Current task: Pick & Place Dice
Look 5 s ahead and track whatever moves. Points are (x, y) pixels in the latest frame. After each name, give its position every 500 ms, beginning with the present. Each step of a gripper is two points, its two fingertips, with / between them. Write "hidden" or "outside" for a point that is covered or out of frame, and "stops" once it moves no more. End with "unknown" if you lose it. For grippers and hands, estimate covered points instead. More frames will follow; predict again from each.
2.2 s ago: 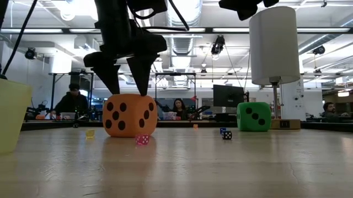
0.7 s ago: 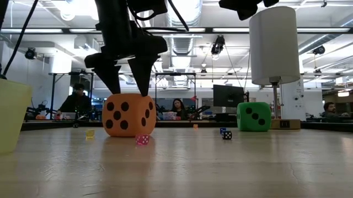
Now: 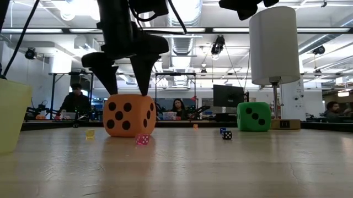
large orange foam die: (130, 115) (132, 115) (133, 115) (133, 115) (133, 115) (133, 113) (130, 102) (119, 80) (88, 53) (43, 29) (12, 34)
robot's left gripper: (116, 97)/(144, 94) (118, 97)/(149, 93) (120, 103)/(151, 100) (120, 103)/(150, 100) (121, 103)/(149, 101) (121, 101)/(149, 98) (120, 92)/(147, 87) (110, 72)/(133, 62) (84, 50)/(99, 28) (58, 30)/outside (17, 32)/outside

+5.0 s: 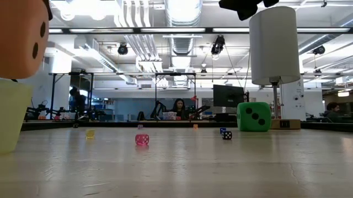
large orange foam die: (12, 34) (7, 40) (10, 41) (7, 40) (5, 39) (8, 40) (7, 40) (3, 42) (3, 42) stops
robot's left gripper: (17, 32)/outside (1, 37)/outside (17, 41)/outside (7, 38)/outside outside (47, 16)/outside (37, 30)/outside (26, 27)/outside (11, 5)/outside outside (10, 5)/outside

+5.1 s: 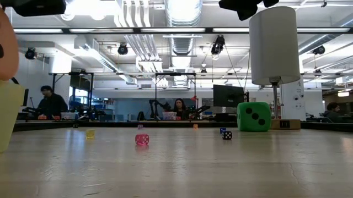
yellow plastic bin: (6, 115) (6, 115) (6, 115) (6, 115) (6, 115) (6, 115) (6, 115) (7, 115) (10, 115) (15, 115) (15, 115)
robot's left gripper: (5, 4)/outside outside outside outside outside outside outside outside outside outside outside

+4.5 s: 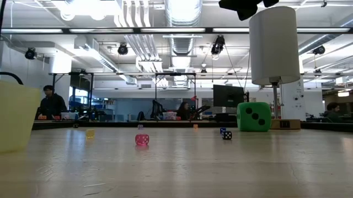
robot's left gripper: outside outside outside (76, 43)/outside (112, 46)/(121, 22) (124, 54)/(139, 36) stops
robot's right gripper: outside/(221, 6) outside/(221, 6) outside/(221, 5) outside/(221, 5) outside/(221, 5) outside/(221, 6) (235, 41)/(233, 47) (248, 82)/(253, 82) (265, 94)/(271, 93) (274, 101)/(282, 99) (273, 106)/(280, 104)

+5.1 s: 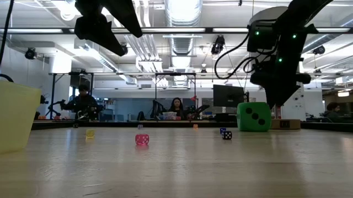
large green foam die: (254, 117) (231, 117) (220, 117) (218, 117) (213, 117) (200, 117) (195, 117) (195, 117) (194, 117) (189, 117) (181, 116)
robot's right gripper: (270, 109)/(278, 107) (244, 116)/(250, 115) (238, 107)/(244, 106) (234, 102)/(241, 100) (229, 111)/(235, 108) (214, 107)/(218, 105) (208, 104)/(211, 103) (205, 96)/(208, 96) (210, 105)/(214, 104) (204, 109)/(208, 108) (198, 106)/(202, 106)

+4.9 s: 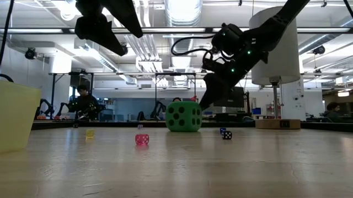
large green foam die: (184, 117) (170, 116) (165, 116) (160, 116) stops
robot's left gripper: (124, 54)/(140, 37) (124, 54)/(140, 37) (124, 54)/(140, 37) (125, 54)/(141, 37) (129, 56)/(147, 41) (129, 56)/(148, 41) (129, 56)/(148, 41) (132, 60)/(151, 48) (140, 80)/(154, 71) (153, 87)/(160, 84) (155, 98)/(163, 96)
robot's right gripper: (200, 106)/(203, 106) (190, 113)/(193, 112) (179, 114)/(182, 113) (190, 92)/(192, 92) (220, 57)/(218, 59) (234, 42)/(229, 46) stops

